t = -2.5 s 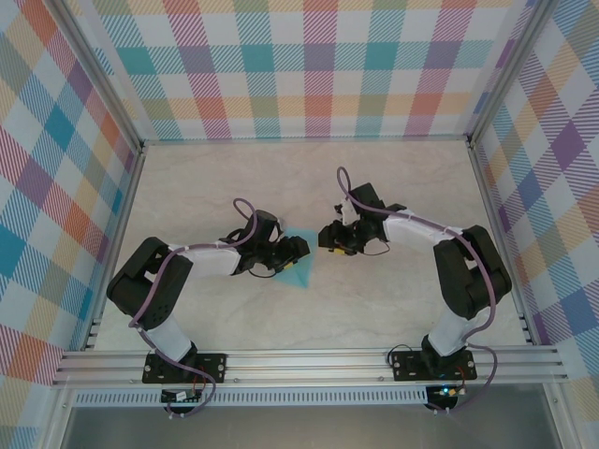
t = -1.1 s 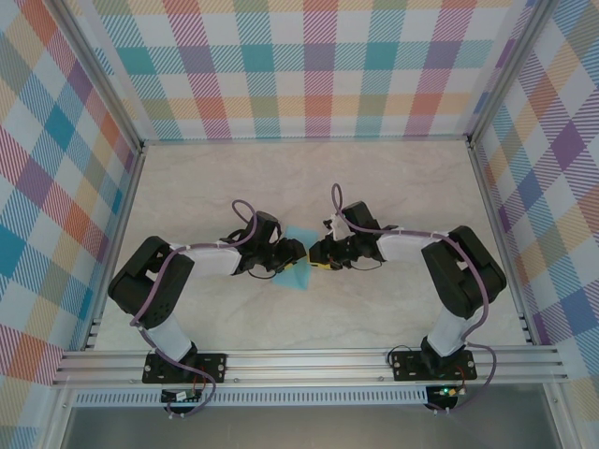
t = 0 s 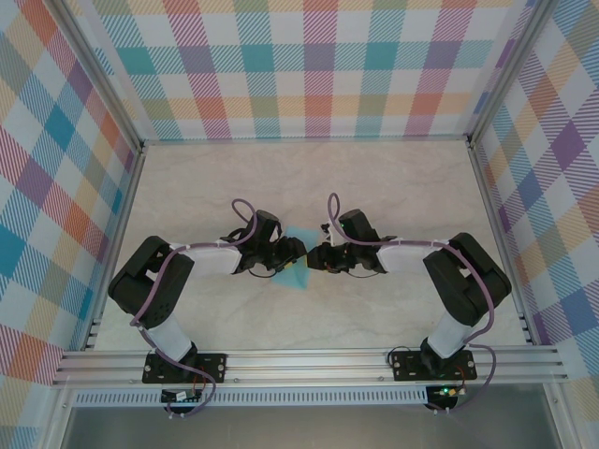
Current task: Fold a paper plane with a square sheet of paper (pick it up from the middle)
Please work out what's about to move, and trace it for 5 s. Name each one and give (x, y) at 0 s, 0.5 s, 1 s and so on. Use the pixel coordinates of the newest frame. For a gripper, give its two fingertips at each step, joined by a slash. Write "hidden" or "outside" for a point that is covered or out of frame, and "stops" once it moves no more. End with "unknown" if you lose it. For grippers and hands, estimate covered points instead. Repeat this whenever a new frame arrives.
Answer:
robot's left gripper: (296, 261)/(306, 254) (295, 261)/(305, 254) (282, 255)/(297, 244) (270, 274)/(276, 270) (272, 273)/(278, 269) (289, 268)/(295, 263) (296, 266)/(300, 263) stops
robot's right gripper: (305, 264)/(310, 266) (308, 263)/(310, 264) (308, 264)/(309, 264) (297, 264)/(297, 264) (302, 267)/(303, 267) stops

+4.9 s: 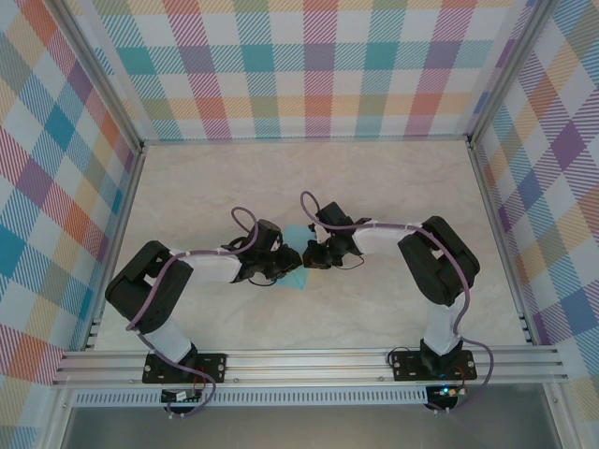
robot's left gripper: (297, 266)/(301, 264) (291, 271)/(297, 267) (288, 275)/(294, 271) (288, 275)/(294, 271) (294, 268)/(297, 266) stops
robot's right gripper: (305, 266)/(306, 266) (304, 265)/(305, 265) (304, 263)/(305, 263) (303, 263)/(305, 263) (302, 263)/(304, 263) (302, 263)/(304, 263) (302, 263)/(303, 263) (301, 261)/(304, 261) (306, 255)/(309, 256) (301, 272)/(302, 273) (300, 280)/(301, 281)

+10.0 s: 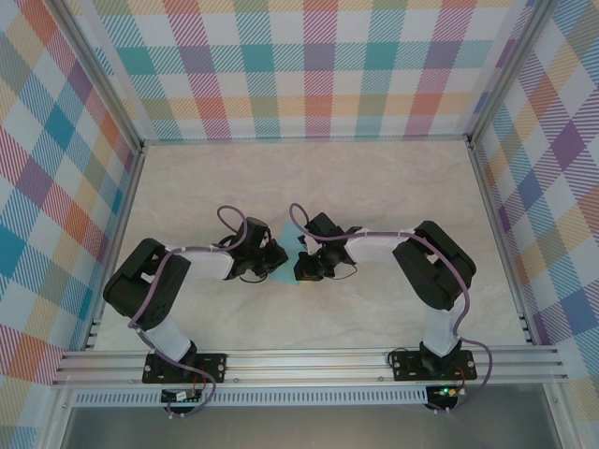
robot's left gripper: (284, 259)/(285, 258) (275, 243)/(277, 242) (281, 240)/(283, 239) (287, 254)/(289, 253) (278, 247)/(280, 246) (280, 241)/(282, 240) (285, 252)/(285, 251) stops

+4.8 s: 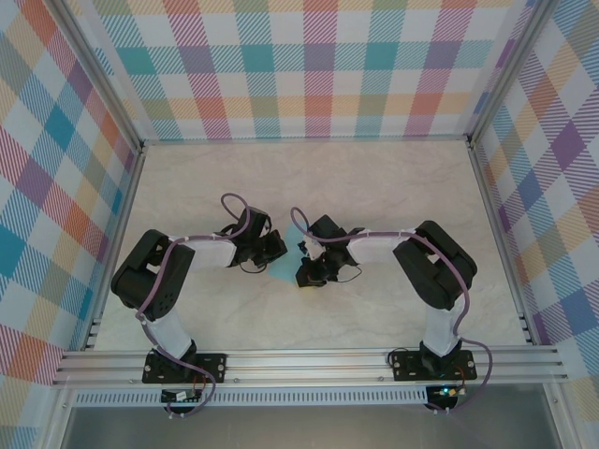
light blue folded paper: (292, 253) (294, 252) (295, 252) (295, 252) (295, 251) (292, 247) (264, 243) (221, 245) (248, 252) (275, 248) (275, 254)
robot's left gripper: (285, 252)/(285, 251) (280, 247)/(287, 242) (273, 251)/(282, 244) (282, 259)/(291, 254) (289, 255)/(293, 253) (292, 250)/(292, 250) (258, 232)/(258, 232) (232, 238)/(232, 238) (270, 251)/(271, 251) (285, 245)/(298, 248) (259, 243)/(271, 240)
robot's right gripper: (298, 287)/(299, 287) (301, 263)/(309, 262) (296, 256)/(303, 256) (300, 257)/(307, 257) (301, 257)/(306, 258) (304, 256)/(311, 258) (319, 235)/(342, 237) (342, 240)/(374, 245) (357, 242)/(389, 251) (363, 243)/(394, 254) (321, 260)/(345, 268)

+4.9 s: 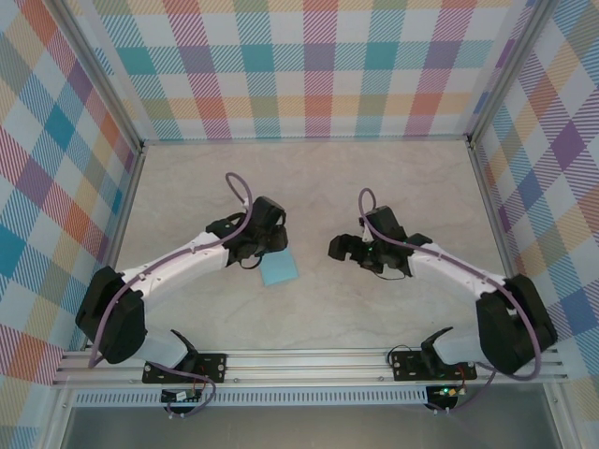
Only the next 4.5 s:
light blue folded paper: (275, 254) (275, 254) (274, 253) (273, 251) (273, 250) (273, 250) (274, 250) (280, 254) (286, 258) (289, 261)
robot's left gripper: (265, 238)/(280, 236) (258, 241)/(264, 238) (255, 244)/(264, 239) (255, 243)/(265, 237) (255, 243)/(265, 237) (255, 243)/(265, 236) (256, 243)/(265, 236) (256, 243)/(265, 237) (258, 249)/(268, 242) (280, 251)/(288, 247)
robot's right gripper: (331, 253)/(357, 261) (295, 267)/(317, 273) (286, 265)/(306, 272) (280, 268)/(300, 276) (274, 266)/(293, 275) (271, 263)/(289, 271) (266, 256)/(282, 262) (279, 262)/(289, 266) (291, 266)/(291, 266) (318, 284)/(318, 284)

